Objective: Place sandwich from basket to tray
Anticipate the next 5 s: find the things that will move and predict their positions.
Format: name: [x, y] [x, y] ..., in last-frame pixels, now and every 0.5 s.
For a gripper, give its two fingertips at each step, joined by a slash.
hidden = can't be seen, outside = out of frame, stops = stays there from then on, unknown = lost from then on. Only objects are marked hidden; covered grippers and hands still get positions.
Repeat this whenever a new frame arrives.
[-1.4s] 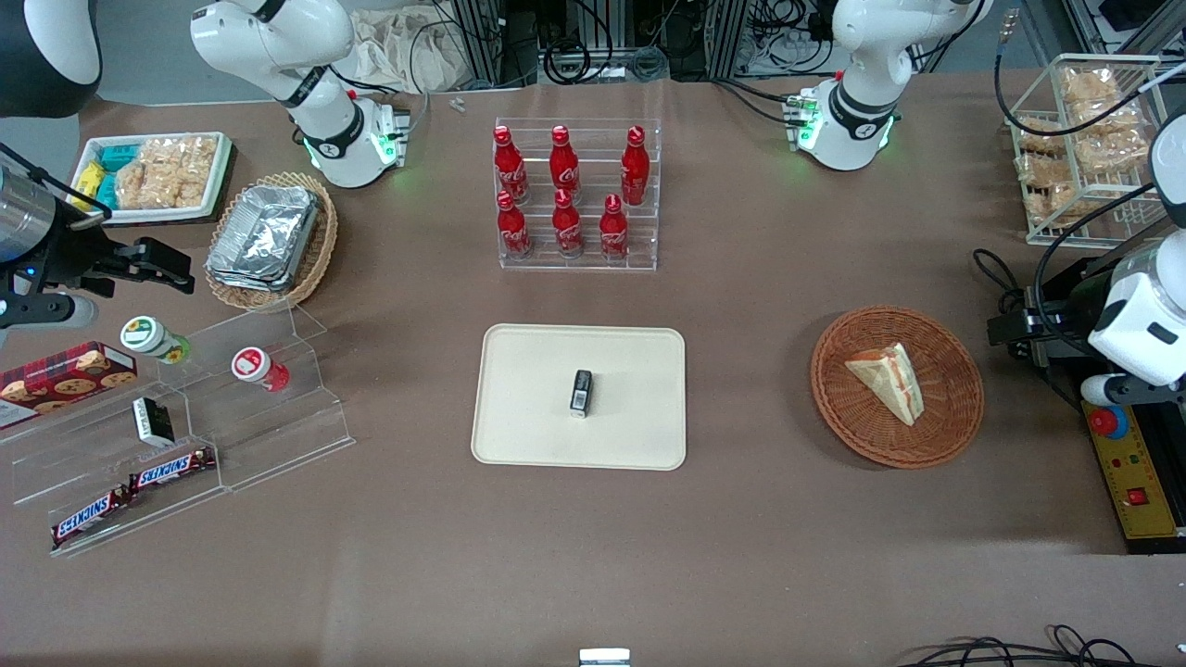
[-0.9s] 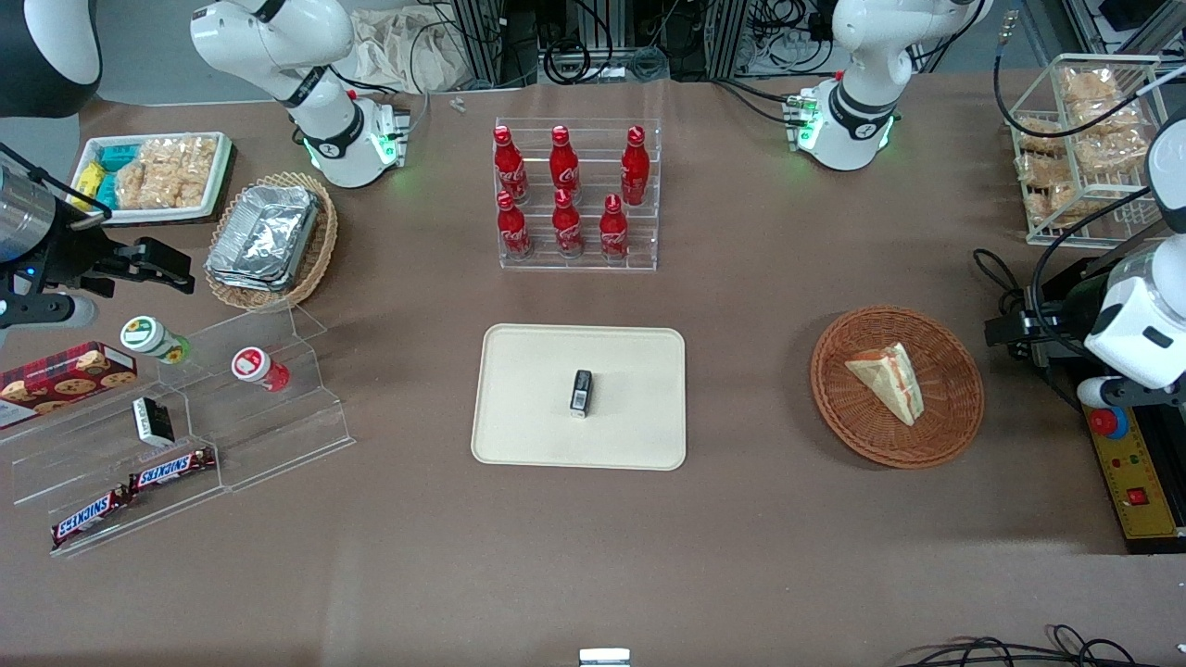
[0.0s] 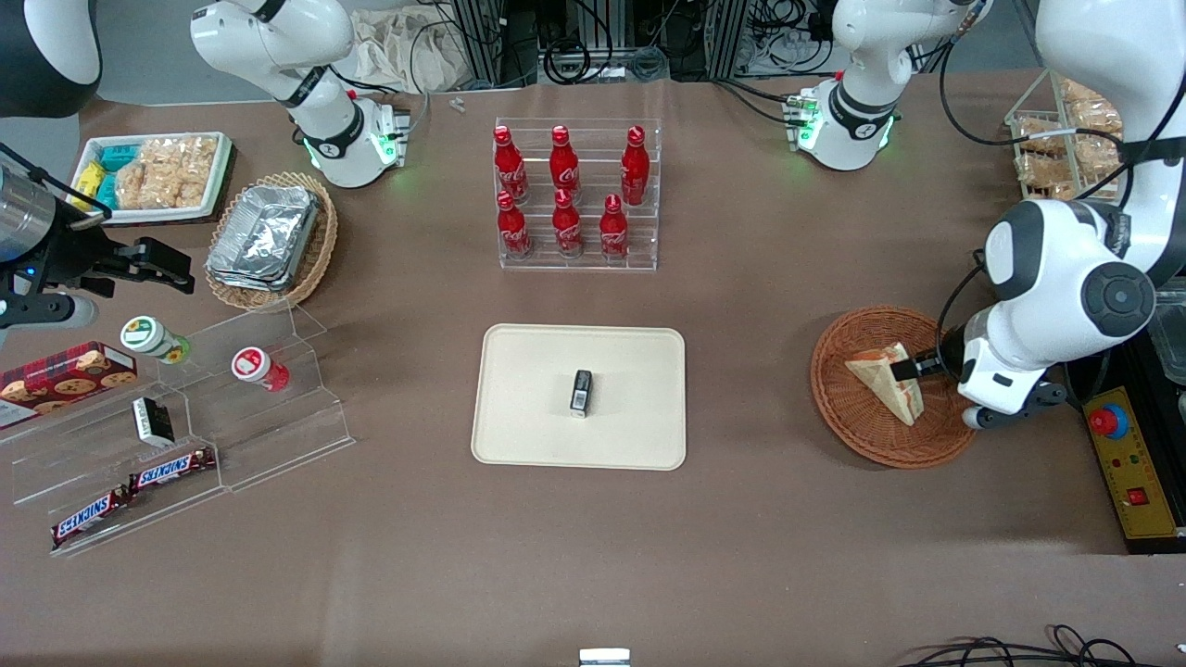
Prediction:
wrapped triangular sandwich: [889, 380] [889, 380] [889, 380] [893, 376] [910, 359] [887, 333] [768, 358] hidden hidden [663, 378] [669, 384]
gripper: [900, 379]/[950, 360] [883, 394]/[925, 370] [871, 395]/[909, 371] [879, 393]/[899, 380] [901, 371]/[917, 362] [891, 335]/[904, 330] [754, 344]/[767, 345] [671, 366]/[683, 367] [656, 378]/[666, 380] [650, 386]/[678, 390] [695, 383]/[749, 382]

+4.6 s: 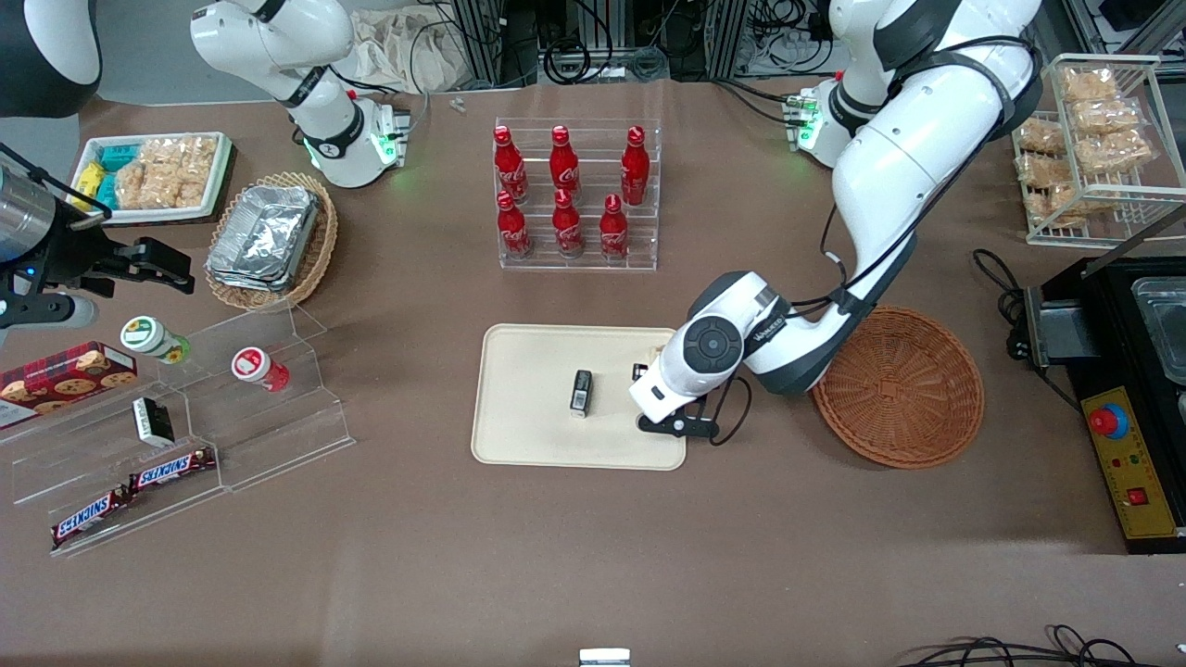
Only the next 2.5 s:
gripper: [649, 387]/[684, 390] [712, 379]/[769, 378] [833, 357]/[900, 350] [886, 356]/[952, 344] [941, 359]/[1007, 348] [956, 352]/[1022, 343]

